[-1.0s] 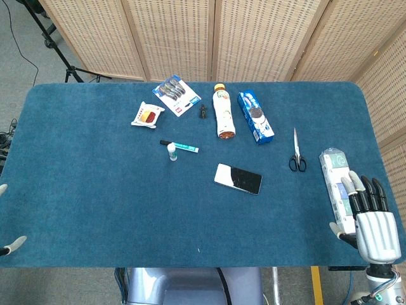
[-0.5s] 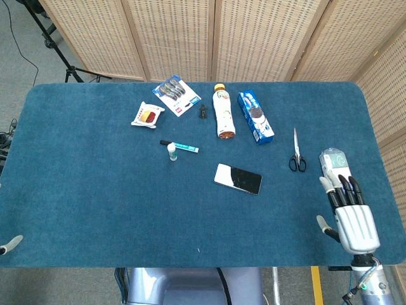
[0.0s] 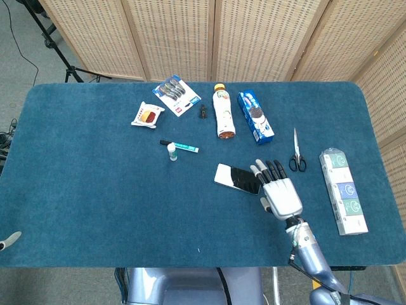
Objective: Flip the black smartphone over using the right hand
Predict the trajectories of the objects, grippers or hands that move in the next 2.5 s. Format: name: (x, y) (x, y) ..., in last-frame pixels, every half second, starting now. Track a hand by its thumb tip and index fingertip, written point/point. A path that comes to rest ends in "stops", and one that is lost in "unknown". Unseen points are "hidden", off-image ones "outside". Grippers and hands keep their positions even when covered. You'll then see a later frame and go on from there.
right robot hand: (262, 199)/(252, 166) (232, 189)/(223, 171) (228, 174)/(228, 169) (236, 179)/(234, 169) (242, 175)/(239, 163) (261, 181)/(250, 142)

